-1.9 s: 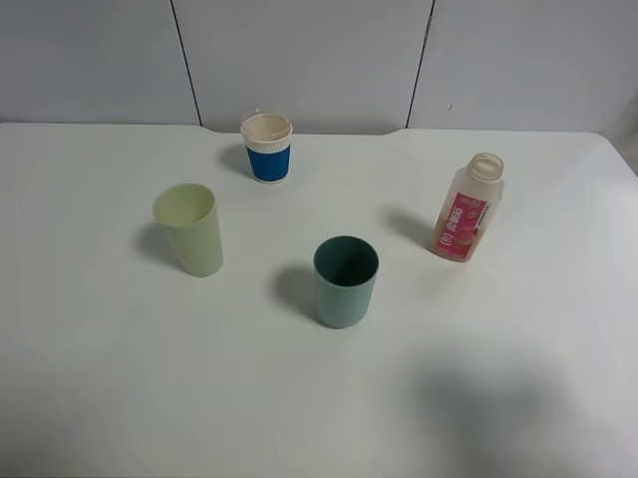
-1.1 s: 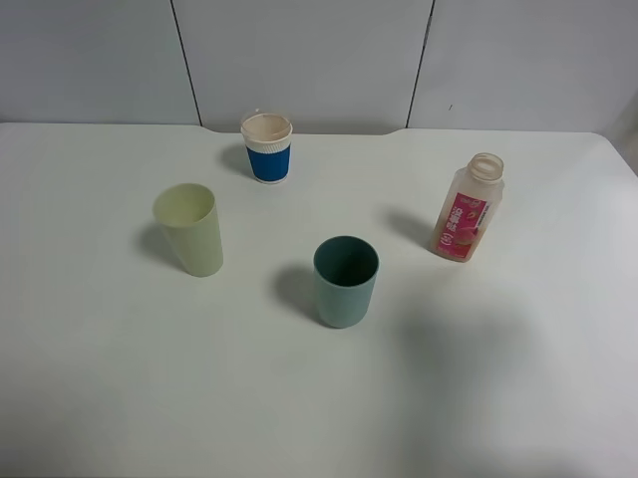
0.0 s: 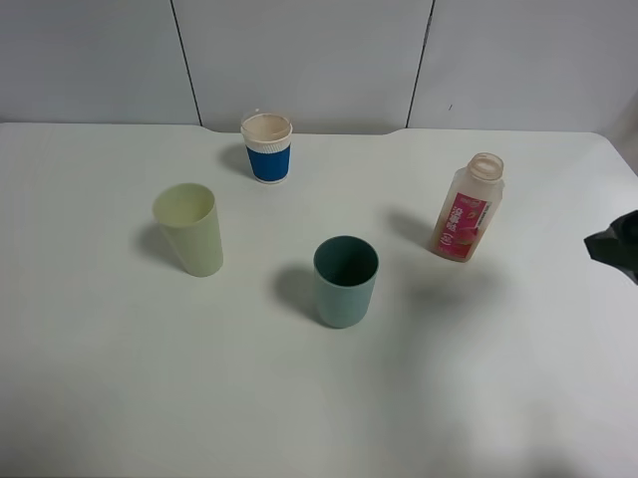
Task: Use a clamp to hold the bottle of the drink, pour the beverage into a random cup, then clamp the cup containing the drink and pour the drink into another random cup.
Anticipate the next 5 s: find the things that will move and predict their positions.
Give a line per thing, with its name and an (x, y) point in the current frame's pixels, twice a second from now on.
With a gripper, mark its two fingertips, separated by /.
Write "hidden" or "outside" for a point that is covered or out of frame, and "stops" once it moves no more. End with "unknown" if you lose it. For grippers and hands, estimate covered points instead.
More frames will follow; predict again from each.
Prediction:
black robot gripper: (584, 240)/(626, 216) (588, 245)/(628, 221) (578, 235)/(620, 216) (533, 248)/(587, 196) (496, 252)/(549, 196) (471, 259)/(522, 203) (468, 251)/(520, 198) (463, 243)/(516, 195) (455, 239)/(508, 197) (447, 235)/(499, 199) (440, 232)/(493, 200)

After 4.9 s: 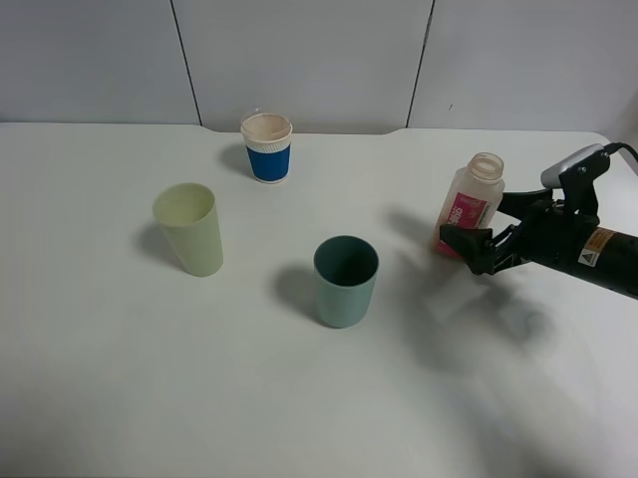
clear drink bottle with pink label: (469, 209) (469, 209) (469, 209) (469, 209) (469, 209) (464, 206) (463, 204) (469, 192) (474, 176) (466, 157) (436, 151)
black robot gripper: (440, 231)/(492, 200) (442, 235)/(493, 200) (444, 239)/(493, 200) (442, 244)/(491, 204) (422, 247)/(475, 207) (428, 237)/(470, 208) (432, 232)/(470, 207) (435, 220)/(474, 196) (438, 205)/(477, 181) (428, 188)/(467, 165) (404, 186)/(440, 161)

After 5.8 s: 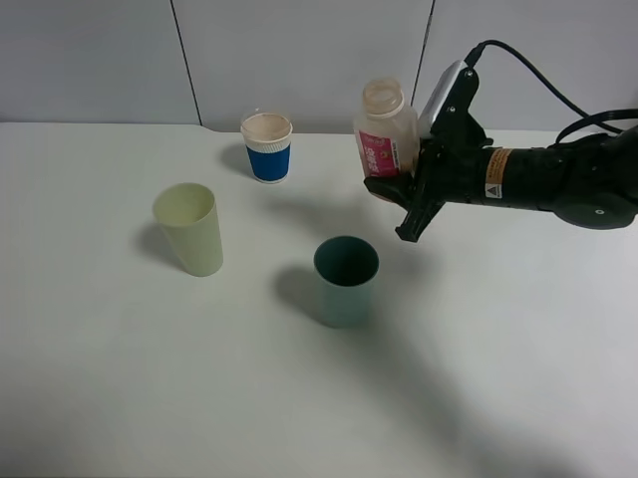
clear drink bottle with pink label: (388, 142) (376, 166) (373, 181) (377, 181) (374, 177) (382, 173) (389, 175) (395, 178) (405, 184) (410, 193) (405, 207)
black robot gripper: (365, 182)/(397, 156) (362, 207)/(390, 175) (365, 220)/(389, 184) (373, 215)/(394, 179) (369, 211)/(391, 175) (375, 207)/(398, 170) (384, 208)/(406, 169) (395, 210)/(413, 169) (407, 215)/(422, 171) (414, 223)/(428, 176) (411, 234)/(425, 184)

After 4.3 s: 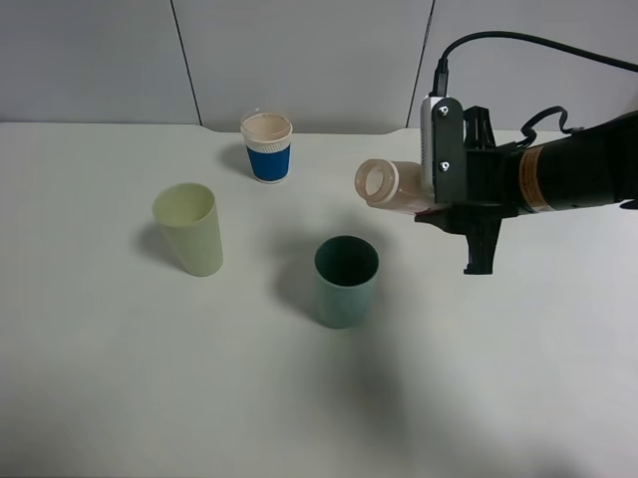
clear drink bottle with pink label: (411, 188) (407, 202) (401, 210) (400, 211) (395, 212) (399, 204) (401, 207) (404, 210) (407, 214) (410, 218) (411, 219)
black robot gripper: (415, 218)/(429, 172) (412, 231)/(426, 181) (409, 237)/(421, 185) (409, 237)/(419, 186) (408, 235)/(415, 184) (412, 228)/(419, 176) (415, 229)/(421, 178) (418, 231)/(422, 181) (422, 234)/(423, 183) (426, 236)/(425, 186) (427, 236)/(426, 186)

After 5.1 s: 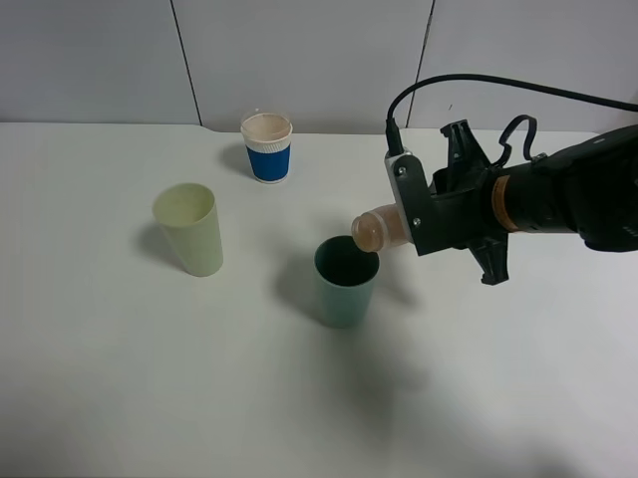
clear drink bottle with pink label: (412, 219) (418, 202) (418, 204) (414, 195) (408, 192) (406, 197) (406, 199) stops
black robot gripper: (428, 236)/(426, 186) (436, 219)/(433, 167) (437, 220)/(432, 169) (434, 210)/(427, 159) (428, 206)/(421, 156) (427, 211)/(418, 161) (429, 211)/(418, 162) (430, 211)/(418, 162) (432, 211)/(418, 163) stops

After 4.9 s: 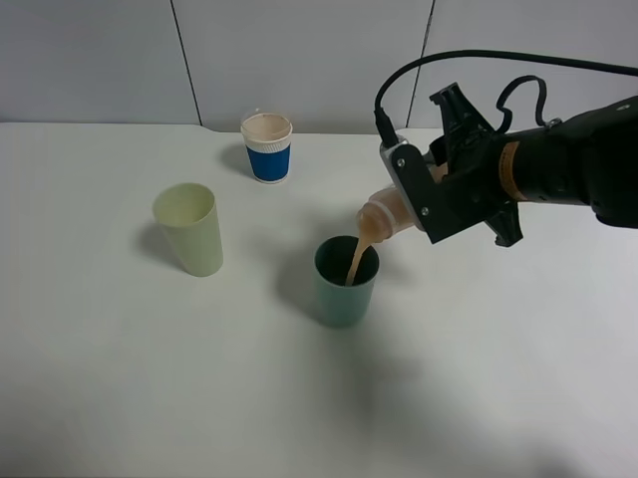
clear drink bottle with pink label: (410, 200) (411, 200) (413, 198) (400, 205) (403, 202) (404, 201) (402, 195) (397, 186) (396, 185) (392, 187) (385, 191)
black robot gripper: (436, 209)/(419, 161) (437, 209)/(420, 161) (439, 207)/(422, 159) (428, 212)/(409, 165) (432, 208)/(411, 162) (433, 206)/(412, 161) (431, 200)/(408, 155) (428, 191)/(403, 146) (428, 188)/(401, 144) (424, 190)/(397, 147) (417, 194)/(390, 150)

